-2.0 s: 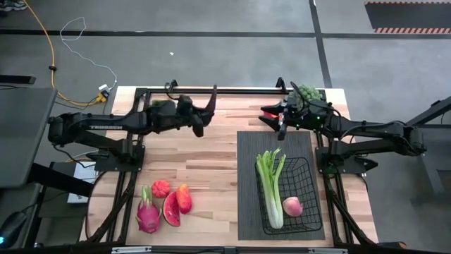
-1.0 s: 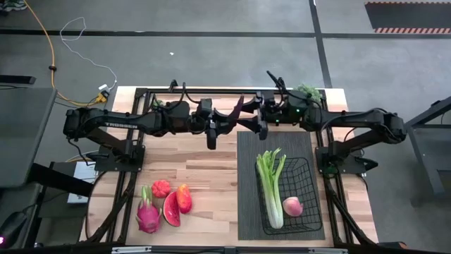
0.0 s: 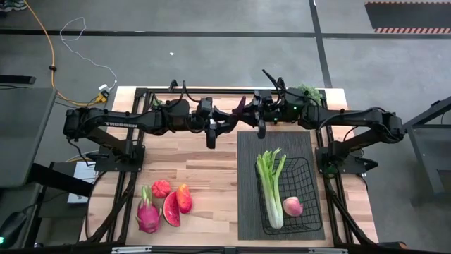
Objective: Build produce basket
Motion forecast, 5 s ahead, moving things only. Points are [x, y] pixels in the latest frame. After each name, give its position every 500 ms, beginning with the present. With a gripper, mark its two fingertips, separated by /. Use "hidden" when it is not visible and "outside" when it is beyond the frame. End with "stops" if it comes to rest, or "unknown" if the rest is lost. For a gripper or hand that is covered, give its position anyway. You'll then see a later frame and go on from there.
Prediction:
purple eggplant: [236, 114] [266, 114] [292, 150] [294, 189] [293, 190] stops
robot's left gripper: [234, 116]/[235, 123] [213, 101]/[215, 115] [206, 100]/[206, 112] [205, 99]/[206, 112] [203, 95]/[205, 109] [202, 93]/[205, 107] [202, 93]/[204, 106] [197, 103]/[196, 116] [191, 103]/[190, 116] [197, 105]/[197, 117] [198, 116]/[197, 128]
robot's right gripper: [233, 116]/[233, 113] [265, 115]/[265, 112] [290, 153]/[290, 151] [289, 185]/[290, 184] [288, 181]/[290, 180] [291, 183]/[294, 181] [293, 186]/[303, 183] [274, 164]/[282, 157] [246, 128]/[248, 118] [253, 121]/[253, 110] [253, 121]/[253, 110]

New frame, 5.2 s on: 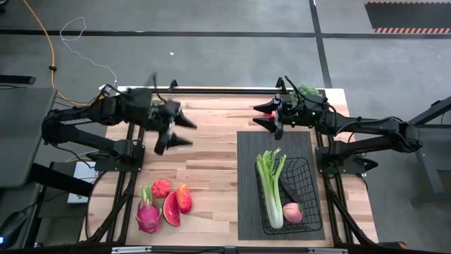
red-orange mango: [184, 198] [184, 198] [184, 198] [184, 198] [192, 187] [202, 164] [216, 115] [227, 124] [229, 126] [228, 126] [236, 125]
robot's left gripper: [196, 131]/[192, 146] [187, 173]/[177, 188] [191, 190]/[177, 201] [191, 192]/[178, 202] [194, 192]/[182, 201] [205, 159]/[200, 169] [216, 111]/[218, 122] [227, 121]/[229, 131] [229, 123]/[231, 133] [230, 125]/[230, 136] [225, 122]/[227, 138]
robot's right gripper: [253, 119]/[253, 109] [252, 116]/[254, 106] [252, 120]/[254, 110] [252, 120]/[254, 111] [252, 120]/[254, 111] [252, 120]/[254, 111] [250, 115]/[252, 112] [241, 122]/[245, 123] [232, 129]/[236, 129] [228, 129]/[233, 128] [234, 126]/[238, 125]

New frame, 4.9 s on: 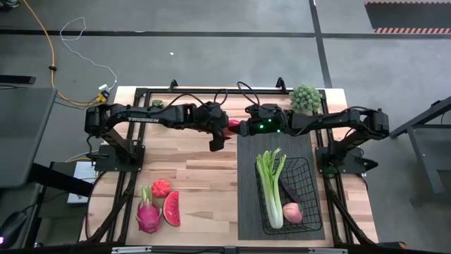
red-orange mango: [229, 127] [263, 116] [270, 113] [276, 127] [282, 141] [288, 155] [289, 163] [290, 170] [291, 176] [292, 177] [290, 181]
robot's left gripper: [228, 124]/[230, 139] [212, 105]/[212, 122] [196, 96]/[195, 110] [190, 94]/[190, 110] stops
robot's right gripper: [230, 128]/[233, 127] [264, 120]/[268, 115] [272, 118]/[274, 112] [272, 119]/[272, 112] [273, 118]/[272, 112] [292, 159]/[294, 153] [299, 181]/[305, 176] [292, 176]/[299, 171] [293, 179]/[301, 174] stops

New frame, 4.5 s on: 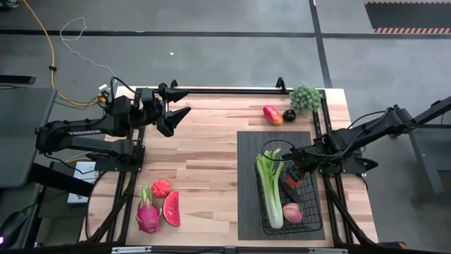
robot's left gripper: [190, 92]/[191, 108] [190, 92]/[191, 108] [190, 92]/[191, 108] [191, 94]/[192, 110] [194, 100]/[194, 115] stops
robot's right gripper: [292, 178]/[300, 173] [291, 180]/[301, 172] [282, 156]/[287, 143] [271, 140]/[270, 126] [272, 132]/[270, 119] [270, 127]/[270, 116] [263, 131]/[264, 119] [263, 132]/[265, 119] [263, 126]/[267, 117] [267, 123]/[279, 118] [262, 123]/[273, 116]

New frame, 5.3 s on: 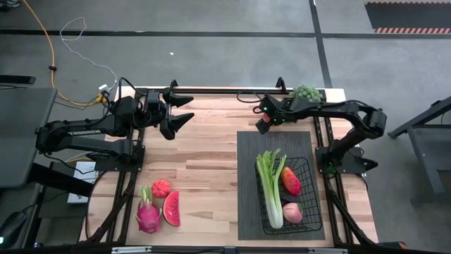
robot's right gripper: [262, 125]/[273, 117] [262, 124]/[274, 117] [262, 120]/[273, 112] [272, 106]/[287, 104] [272, 109]/[286, 109] [272, 106]/[286, 108] [270, 107]/[279, 107] [250, 116]/[258, 110] [256, 117]/[260, 111] [262, 120]/[262, 112] [264, 120]/[264, 112]

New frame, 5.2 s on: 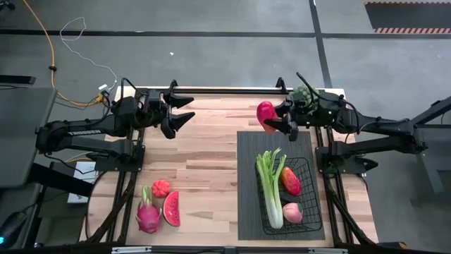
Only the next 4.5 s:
red-orange mango: [267, 117] [269, 127] [284, 159] [298, 189] [292, 192] [290, 191] [286, 188] [278, 181] stops
robot's right gripper: [264, 121]/[263, 113] [265, 125]/[263, 117] [284, 165]/[284, 159] [293, 192]/[301, 187] [284, 193]/[294, 190] [283, 193]/[294, 189] [284, 195]/[298, 190] [278, 157]/[281, 151] [271, 143]/[271, 128] [259, 125]/[255, 108]

